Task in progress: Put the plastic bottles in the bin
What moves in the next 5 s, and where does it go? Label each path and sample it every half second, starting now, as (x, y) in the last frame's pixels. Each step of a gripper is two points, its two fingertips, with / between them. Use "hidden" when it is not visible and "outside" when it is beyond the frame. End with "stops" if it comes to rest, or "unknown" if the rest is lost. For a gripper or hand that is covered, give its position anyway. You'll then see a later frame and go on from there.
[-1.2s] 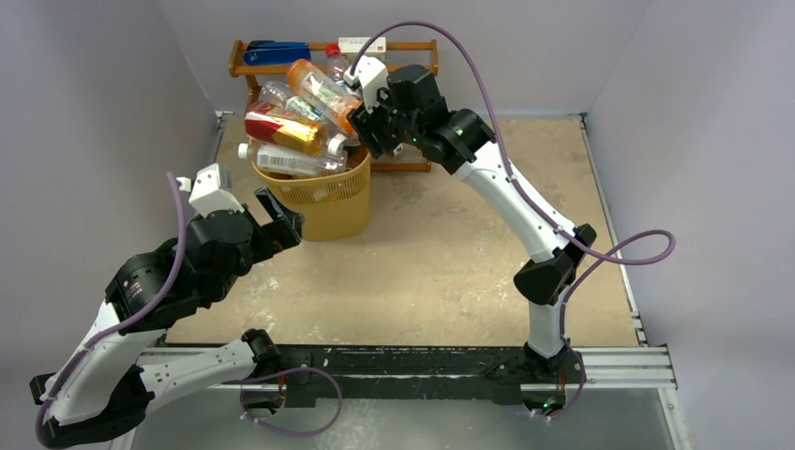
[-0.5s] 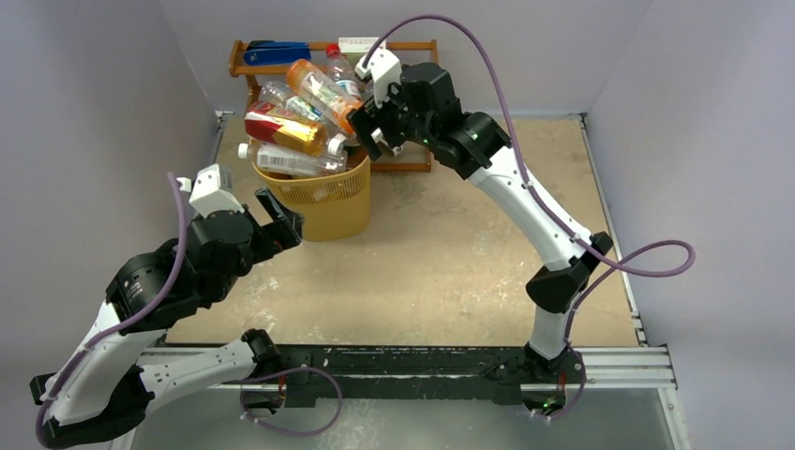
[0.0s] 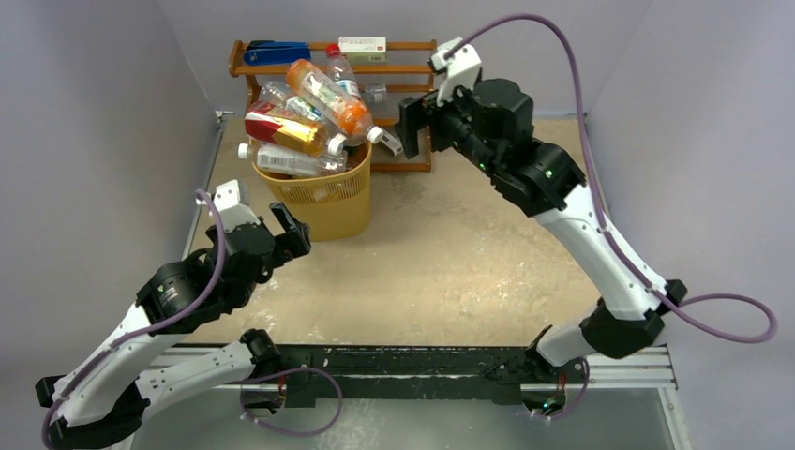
robot's left gripper: (266, 239)/(308, 226) (263, 253)/(302, 237) (261, 256)/(295, 232) (254, 272)/(278, 241) (230, 261)/(249, 229) (224, 251)/(249, 224) (229, 239)/(258, 217) (241, 232)/(271, 216) (242, 225)/(271, 210) stops
robot's right gripper: (395, 122)/(438, 101) (434, 153)/(477, 144) (447, 164)/(490, 159) (452, 175)/(494, 172) (463, 185)/(503, 187) (495, 185)/(531, 194) (527, 179)/(562, 193) (536, 187)/(570, 200) (546, 183)/(579, 198) (547, 188)/(579, 203) (550, 185)/(584, 198)

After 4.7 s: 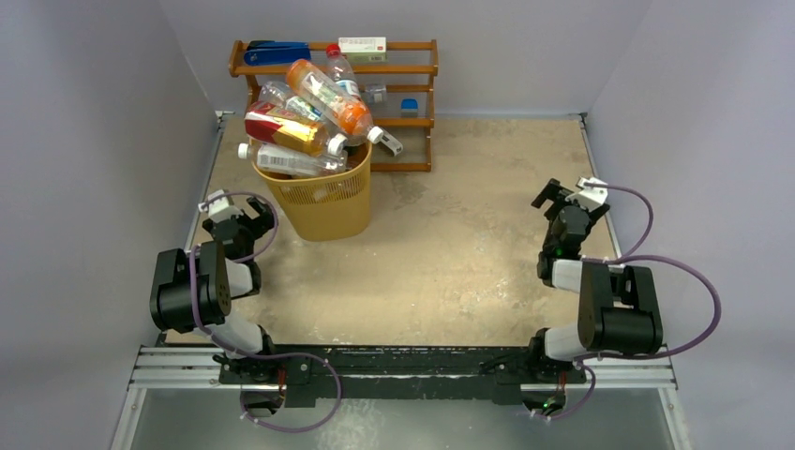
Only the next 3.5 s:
orange-label plastic bottle: (330, 99) (330, 99) (330, 99) (333, 100) (345, 107) (358, 117) stops
robot's left gripper: (236, 219)/(267, 204) (236, 221)/(267, 208) (237, 221)/(269, 209) (249, 220)/(282, 211) (253, 216)/(288, 209) stops

